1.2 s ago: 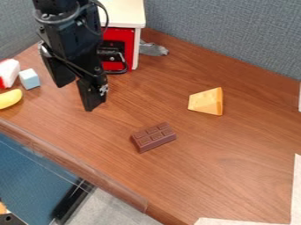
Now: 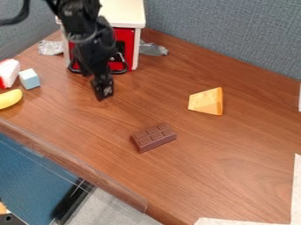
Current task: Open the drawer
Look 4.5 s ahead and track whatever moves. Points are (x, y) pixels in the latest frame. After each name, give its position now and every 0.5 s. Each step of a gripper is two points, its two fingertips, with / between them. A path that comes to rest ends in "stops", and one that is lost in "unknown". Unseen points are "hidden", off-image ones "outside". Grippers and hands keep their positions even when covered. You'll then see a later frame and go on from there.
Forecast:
red drawer with black handle: (101, 49) (101, 49) (101, 49) (101, 50) (100, 53) (99, 59) (97, 65) (95, 70) (95, 73) (95, 75)
black robot gripper: (101, 99)/(86, 75) (100, 95)/(87, 74) (99, 91)/(89, 72) (98, 87)/(91, 72) (98, 92)/(92, 78) (96, 102)/(90, 89) (91, 114)/(86, 101) (87, 125)/(82, 113) (91, 133)/(85, 124) (94, 136)/(87, 130)

